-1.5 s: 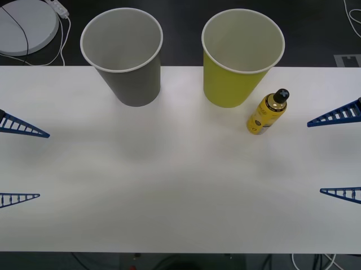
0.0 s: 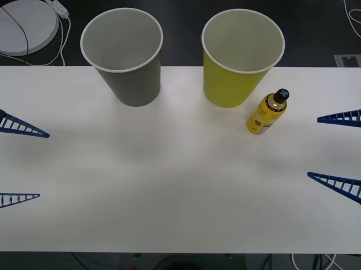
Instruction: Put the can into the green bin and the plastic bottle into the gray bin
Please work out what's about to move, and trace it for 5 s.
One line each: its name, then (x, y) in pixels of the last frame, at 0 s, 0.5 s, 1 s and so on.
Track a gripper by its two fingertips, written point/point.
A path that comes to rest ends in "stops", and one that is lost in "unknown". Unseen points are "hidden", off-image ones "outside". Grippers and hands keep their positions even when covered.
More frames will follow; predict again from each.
robot's right gripper: (311, 173)/(318, 122) (319, 165)/(337, 121) (338, 161)/(360, 125) (346, 165)/outside (339, 166)/(357, 133) (317, 163)/(335, 133) (298, 153)/(320, 127) (283, 141)/(306, 119) (269, 136)/(292, 114) (258, 130)/(281, 108) (256, 121)/(280, 100)

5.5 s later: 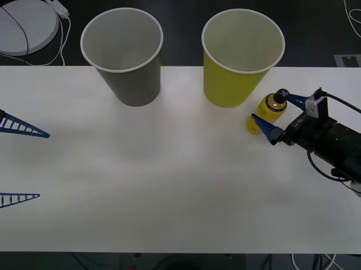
yellow plastic bottle with black cap: (267, 113) (267, 113) (268, 113) (270, 114) (272, 114) (281, 111) (290, 110) (299, 114) (297, 118) (295, 123) (288, 126)
robot's right gripper: (253, 116)/(277, 96) (251, 117)/(275, 96) (255, 111)/(268, 100) (258, 108)/(264, 103) (263, 108)/(268, 103) (271, 105)/(276, 100) (280, 104)/(285, 98) (288, 108)/(293, 102) (290, 113)/(296, 106) (286, 119)/(291, 111) (272, 123)/(276, 114)

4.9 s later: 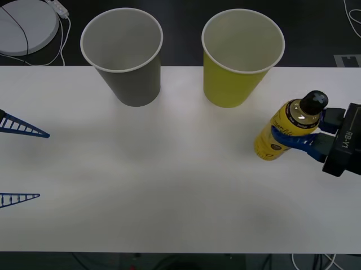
yellow plastic bottle with black cap: (289, 126) (281, 125) (275, 119) (271, 107) (270, 89) (269, 69) (268, 49) (231, 29) (208, 14) (188, 4) (166, 1)
robot's right gripper: (273, 122)/(278, 113) (264, 123)/(269, 114) (253, 119)/(258, 110) (248, 107)/(254, 98) (249, 81)/(254, 73) (268, 58)/(274, 50) (247, 49)/(252, 41) (207, 25)/(212, 18) (187, 5)/outside outside outside

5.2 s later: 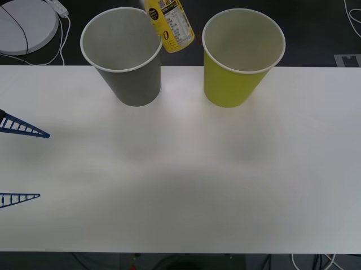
yellow plastic bottle with black cap: (157, 0) (138, 1) (119, 2) (112, 2) (107, 3) (118, 42) (121, 59) (121, 63) stops
robot's right gripper: outside outside outside outside outside (73, 1)/outside (73, 1)/outside (76, 6)/outside (80, 17)/outside (90, 27)/outside (112, 41)/(136, 9)

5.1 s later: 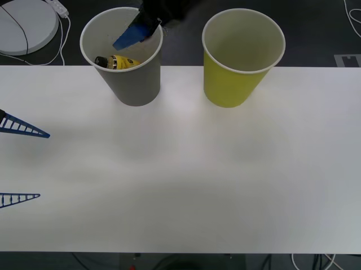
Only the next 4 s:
robot's right gripper: (116, 43)/(139, 11) (143, 64)/(160, 25) (164, 88)/(177, 44) (192, 113)/(194, 63) (214, 133)/(211, 78) (241, 156)/(235, 94) (266, 170)/(260, 110) (280, 180)/(275, 122) (295, 178)/(292, 121)

